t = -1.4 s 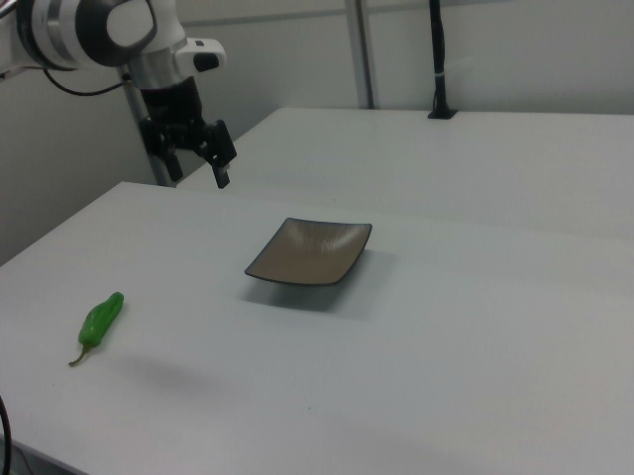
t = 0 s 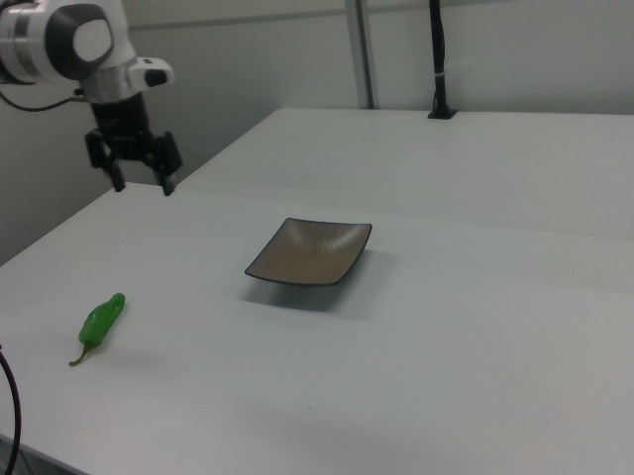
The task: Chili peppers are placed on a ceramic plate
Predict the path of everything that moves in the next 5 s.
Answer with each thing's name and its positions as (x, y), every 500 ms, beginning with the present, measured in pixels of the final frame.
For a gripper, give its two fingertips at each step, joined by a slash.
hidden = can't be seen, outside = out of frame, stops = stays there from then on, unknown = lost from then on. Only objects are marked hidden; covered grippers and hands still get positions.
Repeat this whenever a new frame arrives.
green chili pepper: (100, 323) (100, 323) (100, 323) (100, 323) (100, 323) (100, 323) (101, 322) (102, 319) (122, 269) (166, 238) (226, 221)
gripper: (170, 194)/(125, 191) (98, 215)/(54, 212) (85, 246)/(43, 243) (99, 281)/(59, 278) (111, 309)/(72, 307) (117, 322)/(78, 321) (112, 333)/(86, 333) (109, 333)/(91, 333) (125, 286)/(107, 287) (176, 229)/(157, 229) (235, 227)/(215, 226)

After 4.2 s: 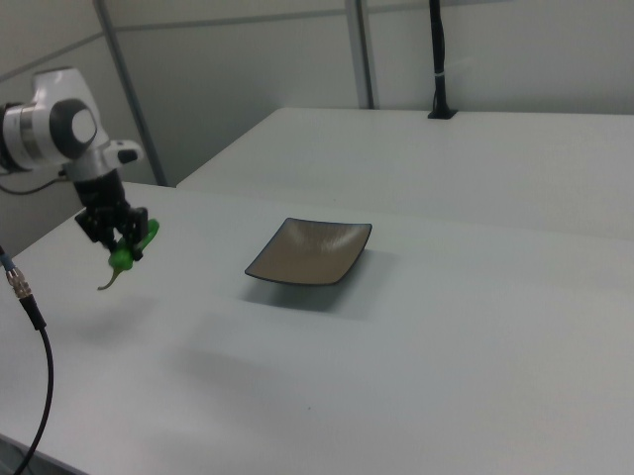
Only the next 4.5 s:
green chili pepper: (131, 248) (190, 231) (250, 214) (277, 221) (303, 229) (312, 235) (317, 240) (321, 244) stops
gripper: (139, 260)/(121, 261) (204, 223)/(185, 222) (259, 226)/(241, 225) (303, 232)/(285, 230) (314, 243)/(297, 241) (316, 249)/(299, 247) (318, 249)/(302, 247) (326, 246)/(292, 242) (307, 204)/(268, 200) (228, 181)/(184, 177)

